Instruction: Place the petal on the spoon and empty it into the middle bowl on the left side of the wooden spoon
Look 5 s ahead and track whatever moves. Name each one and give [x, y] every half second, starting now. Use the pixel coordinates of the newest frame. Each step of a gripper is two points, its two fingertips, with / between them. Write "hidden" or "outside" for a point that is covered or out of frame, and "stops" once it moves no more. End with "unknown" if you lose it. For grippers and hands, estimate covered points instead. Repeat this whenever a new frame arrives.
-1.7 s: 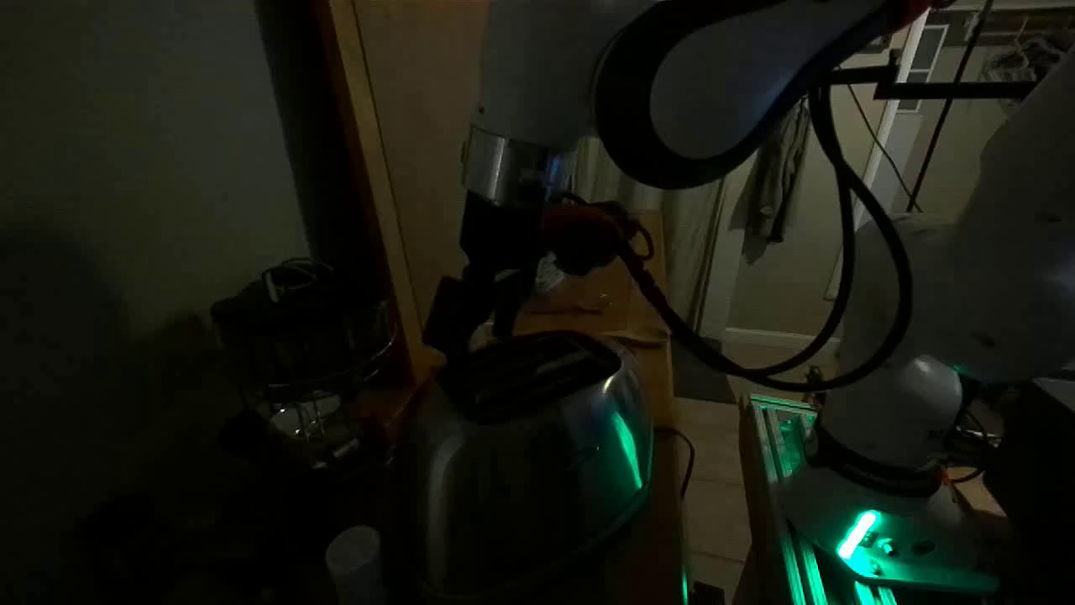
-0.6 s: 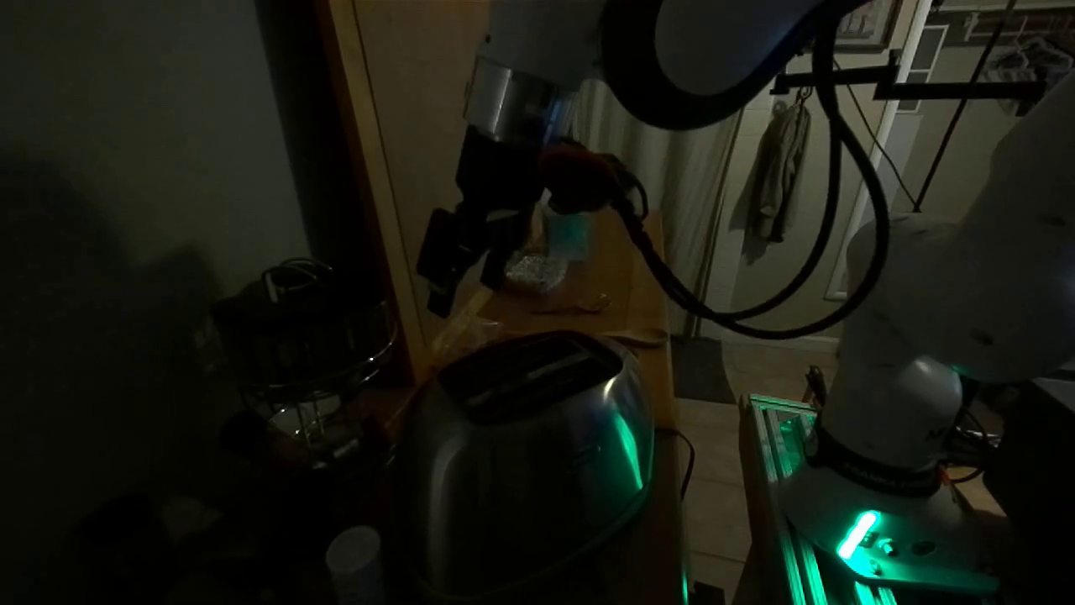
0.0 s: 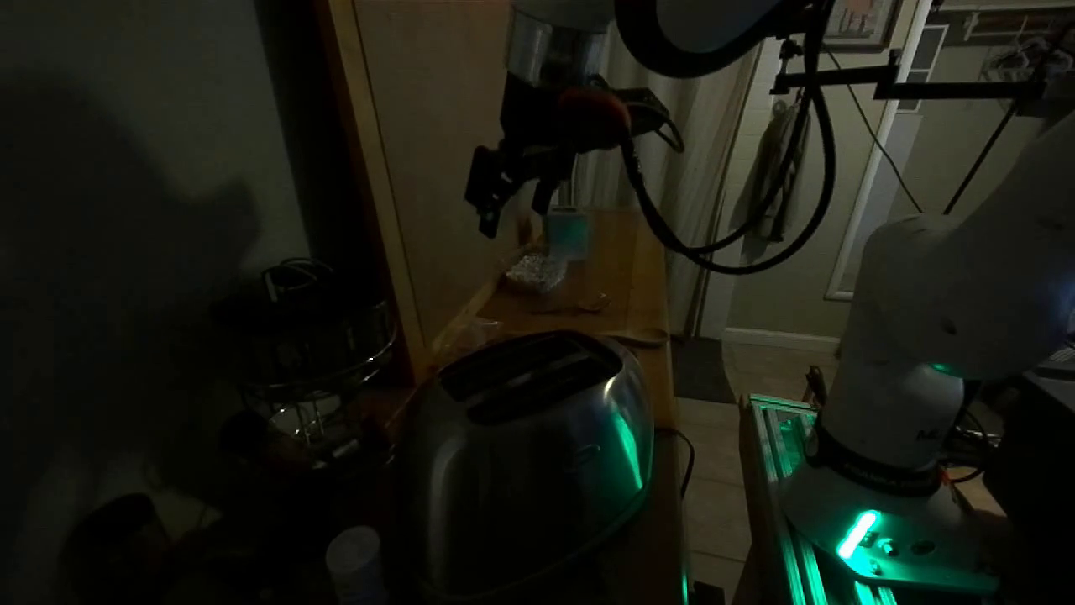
gripper: [536, 210]/[488, 231] [551, 201]/[501, 217] [593, 194]/[544, 204] [622, 223]/[576, 229] [619, 222]/[573, 228] [627, 248]/[583, 250] [627, 280]/[585, 279] [608, 291]/[568, 288] [591, 292]/[564, 290] [590, 300]/[570, 299] [581, 299]/[575, 299]

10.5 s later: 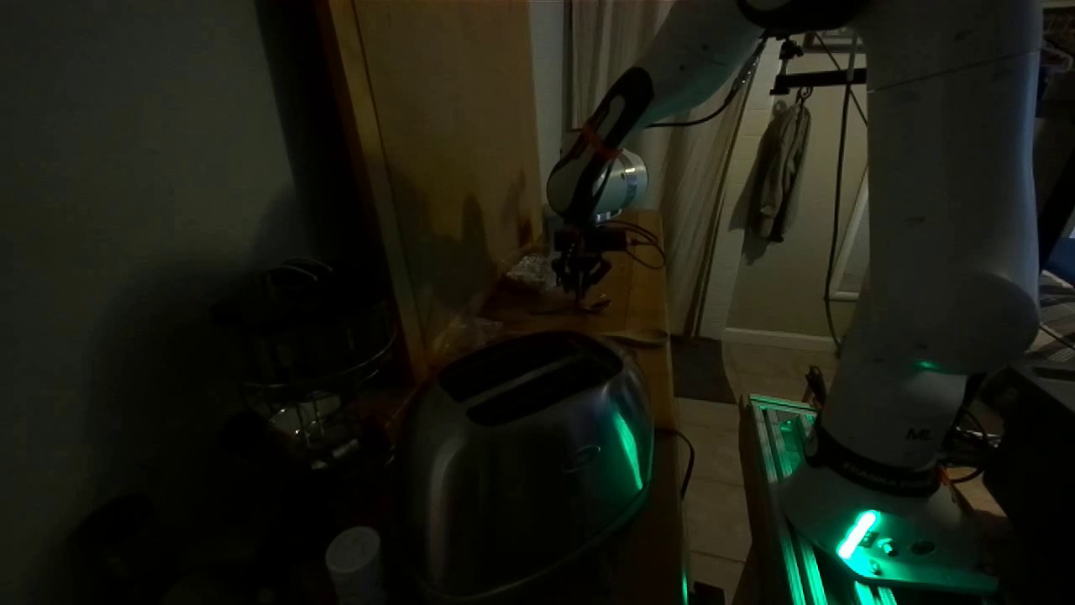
gripper: [582, 298]/[579, 298] [582, 293]/[579, 293] [587, 291]/[584, 291] [592, 296]/[589, 296] [594, 297]/[591, 298] [598, 296]/[589, 296] [600, 295]/[587, 296] [597, 281]/[567, 284] [595, 276]/[558, 282] [589, 283]/[558, 295] [582, 286]/[567, 303]

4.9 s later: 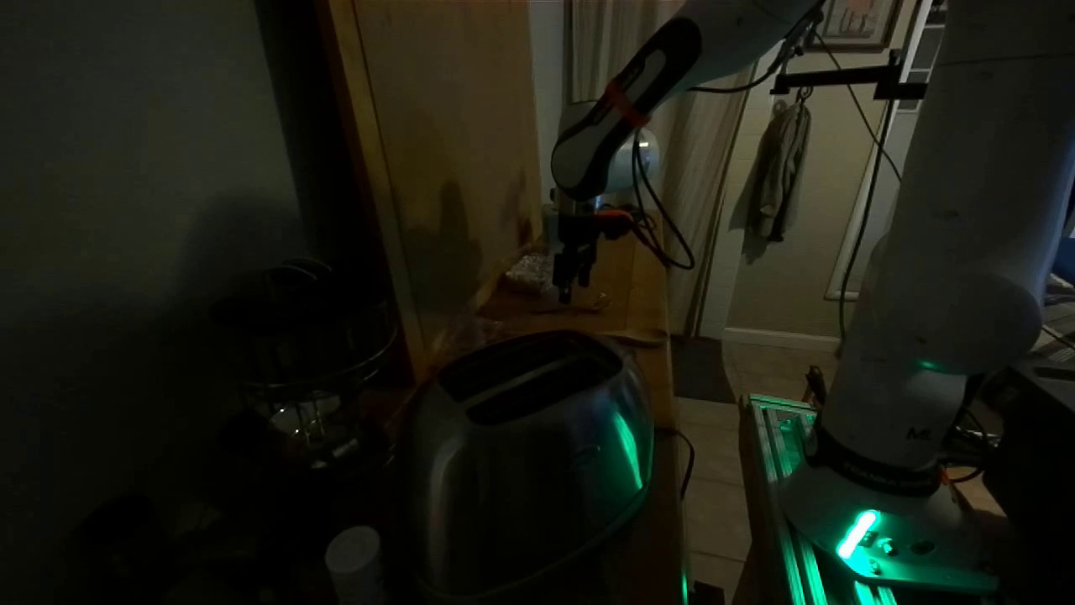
gripper: [583, 285]/[566, 302] [575, 291]/[567, 309] [575, 294]/[573, 313] [573, 295]/[574, 313] [570, 302]/[572, 314] [568, 302]/[570, 313] [568, 302]/[570, 312] [568, 304]/[569, 311] stops

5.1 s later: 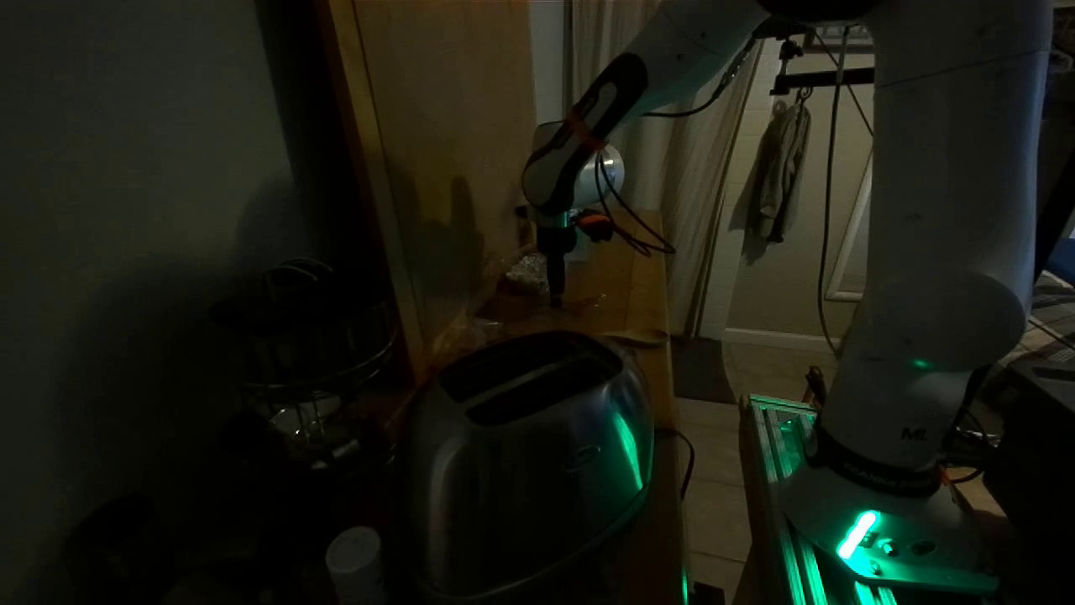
metal spoon: [558, 304] [551, 304] [550, 315] [544, 325] [535, 334] [526, 334] [518, 334] [516, 338] [514, 338] [513, 335] [516, 329]
gripper: [556, 303]/[556, 305] [550, 304]/[550, 306] [549, 316]/[551, 317] [542, 325]/[544, 327] [536, 338]/[538, 339] [526, 340]/[529, 341] [518, 338]/[521, 340] [516, 343]/[518, 344] [516, 341]/[518, 342] [514, 336]/[517, 337] [518, 332]/[521, 333]

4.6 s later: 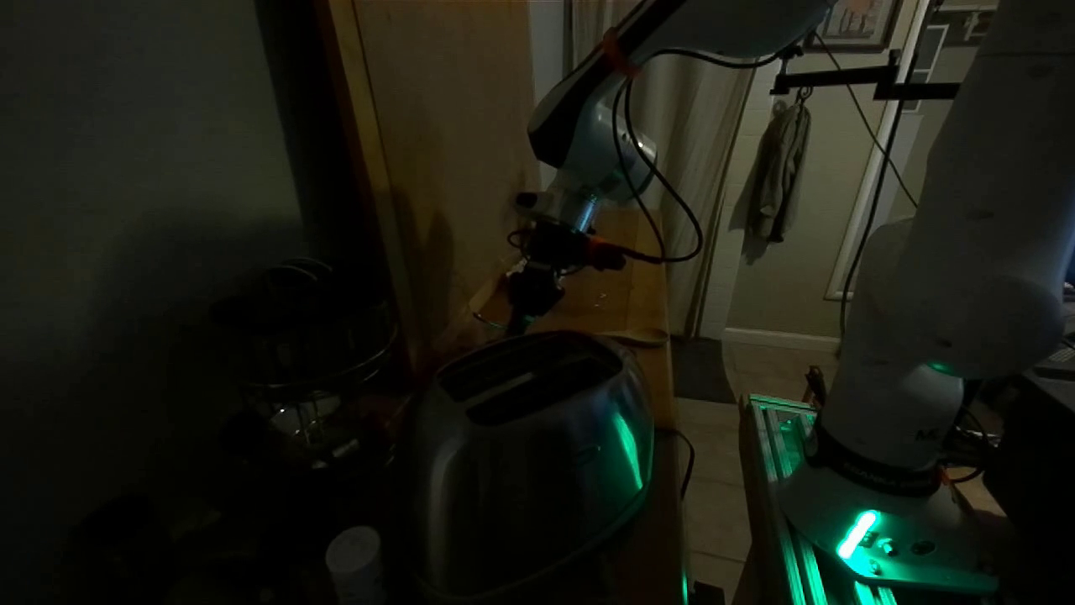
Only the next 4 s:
metal spoon: [512, 334] [517, 328] [527, 314] [538, 298] [549, 289] [560, 297] [572, 304] [577, 312] [578, 313]
gripper: [515, 335]/[517, 336] [519, 331]/[521, 332] [518, 327]/[520, 327] [527, 300]/[529, 302] [552, 288]/[553, 290] [568, 296]/[569, 298] [574, 303]/[574, 305] [577, 310]/[577, 312] [571, 302]/[575, 314]

